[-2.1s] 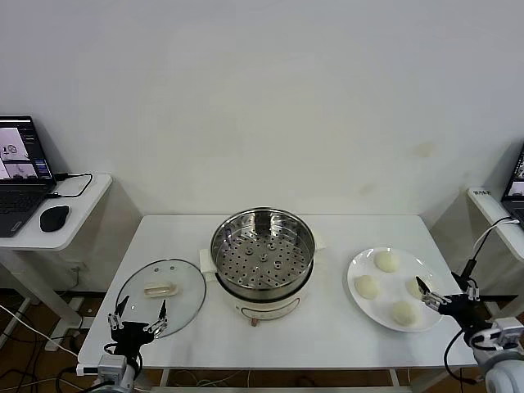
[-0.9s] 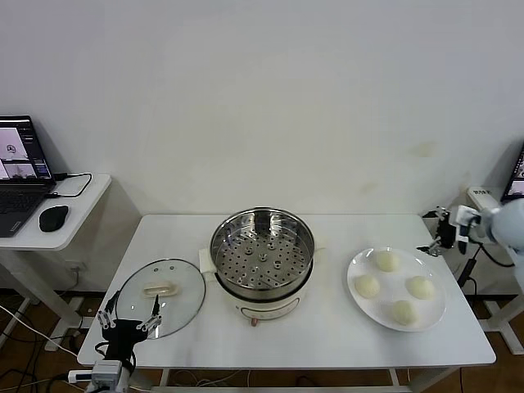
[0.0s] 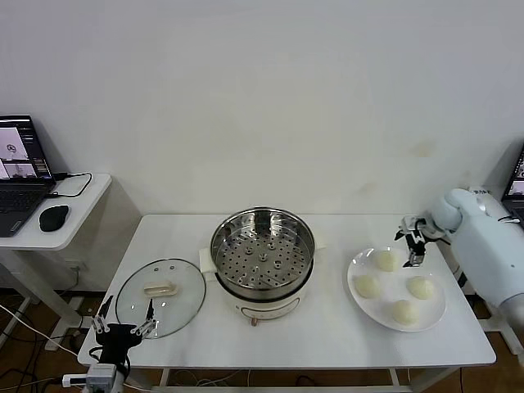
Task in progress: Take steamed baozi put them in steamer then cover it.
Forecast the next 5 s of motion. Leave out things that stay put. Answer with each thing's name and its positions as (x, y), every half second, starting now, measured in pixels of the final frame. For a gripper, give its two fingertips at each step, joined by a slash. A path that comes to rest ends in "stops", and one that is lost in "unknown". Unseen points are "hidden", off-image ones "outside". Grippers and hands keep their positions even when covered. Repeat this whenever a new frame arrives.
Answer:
white baozi: (386, 261) (386, 261) (386, 261) (387, 260) (387, 251) (368, 233) (335, 212) (302, 192) (283, 203) (272, 220) (264, 229)
robot's left gripper: (112, 295)/(151, 298) (112, 298)/(151, 301) (113, 299)/(151, 302) (113, 299)/(152, 302) (114, 300)/(152, 303) (115, 298)/(154, 301) (107, 292)/(148, 295) (102, 296)/(144, 299) (105, 300)/(147, 302) (107, 304)/(148, 306) (108, 306)/(149, 309)
robot's right gripper: (397, 242)/(403, 267) (389, 245)/(394, 270) (389, 248)/(393, 273) (389, 251)/(392, 270) (390, 243)/(392, 262) (372, 203)/(378, 223) (323, 173)/(337, 192) (288, 181)/(309, 193) (270, 202)/(293, 209) (262, 219)/(283, 225) (254, 229)/(275, 234)

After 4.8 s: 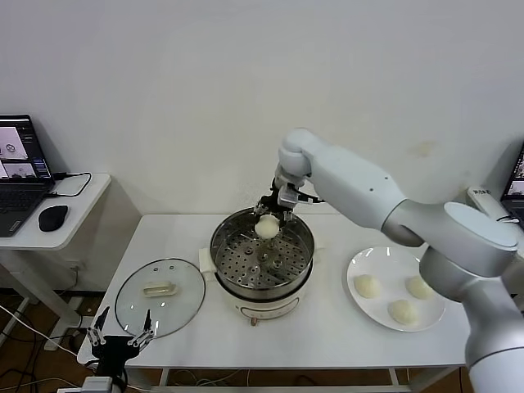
white baozi: (268, 227) (259, 232) (254, 235) stops
white baozi: (367, 286) (367, 286) (367, 286) (367, 286) (367, 286) (367, 286) (367, 286) (367, 286) (367, 286) (365, 285) (356, 257)
robot's left gripper: (108, 306)/(148, 309) (109, 307)/(149, 309) (110, 306)/(151, 309) (114, 305)/(154, 308) (122, 303)/(162, 307) (124, 306)/(163, 310) (122, 311)/(161, 315) stops
robot's right gripper: (257, 225)/(278, 231) (249, 231)/(269, 237) (245, 222)/(272, 231) (261, 183)/(283, 206) (340, 193)/(350, 223) (375, 230)/(383, 259) (372, 258)/(378, 286) (367, 270)/(373, 297) (366, 273)/(370, 299) (368, 278)/(370, 296) (367, 255)/(370, 274)

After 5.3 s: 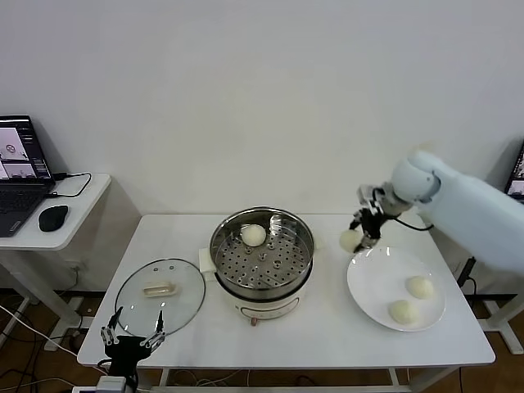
white baozi: (351, 241) (307, 222) (266, 231) (245, 245) (237, 257) stops
robot's left gripper: (122, 307)/(161, 311) (117, 300)/(158, 304) (117, 299)/(158, 303) (117, 296)/(159, 299) (119, 296)/(160, 299) (121, 295)/(162, 298) (128, 297)/(168, 301) (132, 302)/(172, 307) (132, 310)/(171, 315) (131, 316)/(171, 321) (133, 319)/(171, 324)
robot's right gripper: (348, 229)/(352, 248) (302, 212)/(307, 232) (263, 227)/(267, 246) (243, 241)/(246, 259) (238, 249)/(241, 268) (241, 235)/(245, 261) (297, 212)/(304, 241) (372, 235)/(381, 266) (401, 270)/(410, 300) (410, 293)/(419, 322) (406, 298)/(414, 326)

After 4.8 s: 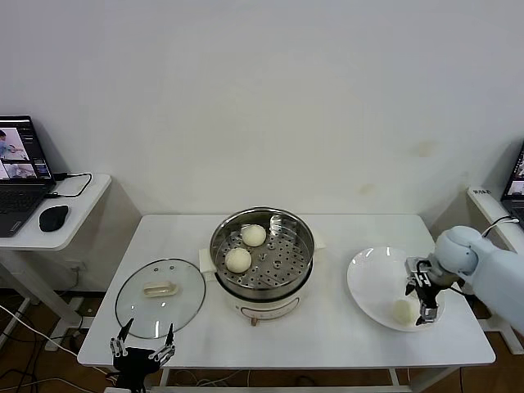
white baozi: (404, 312) (404, 312) (403, 302) (394, 284) (341, 239) (293, 203) (277, 230) (266, 255) (261, 270) (258, 275) (255, 278)
robot's left gripper: (132, 318)/(171, 323) (133, 319)/(172, 324) (134, 319)/(172, 323) (134, 313)/(172, 317) (128, 307)/(167, 311) (122, 306)/(161, 309) stops
robot's right gripper: (409, 297)/(417, 326) (404, 300)/(412, 328) (405, 304)/(411, 326) (395, 273)/(401, 294) (345, 207)/(357, 228) (280, 196)/(301, 214) (264, 228)/(290, 238) (254, 256)/(281, 259) (249, 271)/(275, 273) (246, 281)/(272, 282) (241, 273)/(274, 276)

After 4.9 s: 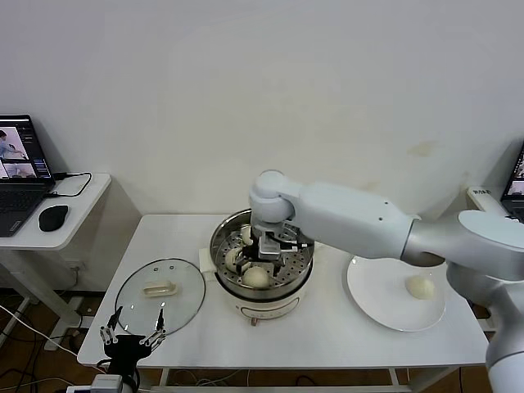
white baozi: (420, 287) (420, 287) (420, 287) (420, 287) (420, 287) (420, 287) (420, 285) (421, 284) (401, 252) (354, 219) (310, 215)
robot's left gripper: (121, 306)/(161, 309) (126, 302)/(165, 306) (137, 301)/(176, 306) (138, 305)/(176, 310) (136, 308)/(174, 313) (137, 310)/(174, 315) (138, 313)/(174, 318) (140, 313)/(176, 318) (138, 309)/(174, 315) (131, 301)/(169, 307) (127, 294)/(165, 300)
robot's right gripper: (242, 276)/(274, 278) (266, 226)/(297, 241) (354, 201)/(370, 229) (413, 231)/(422, 259) (424, 259)/(432, 286) (420, 270)/(429, 296) (418, 274)/(427, 300) (422, 280)/(427, 297) (408, 250)/(412, 268) (357, 209)/(361, 227) (313, 208)/(317, 225)

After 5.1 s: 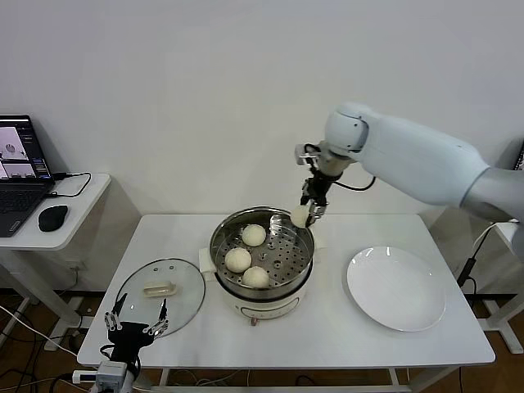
white baozi: (302, 216) (287, 231) (286, 246) (286, 250) stops
robot's left gripper: (127, 293)/(165, 299) (127, 296)/(165, 301) (130, 296)/(168, 300) (131, 296)/(168, 300) (134, 293)/(172, 297) (128, 291)/(167, 293) (128, 282)/(167, 284) (124, 271)/(163, 277) (148, 263)/(170, 282) (159, 268)/(168, 289) (157, 273)/(161, 293)
robot's right gripper: (306, 209)/(310, 226) (289, 224)/(293, 241) (288, 239)/(291, 256) (289, 232)/(294, 257) (291, 186)/(290, 215) (346, 136)/(322, 159) (412, 155)/(378, 163) (433, 228)/(402, 224) (445, 255)/(414, 248) (451, 265)/(419, 258) (453, 269)/(421, 261)

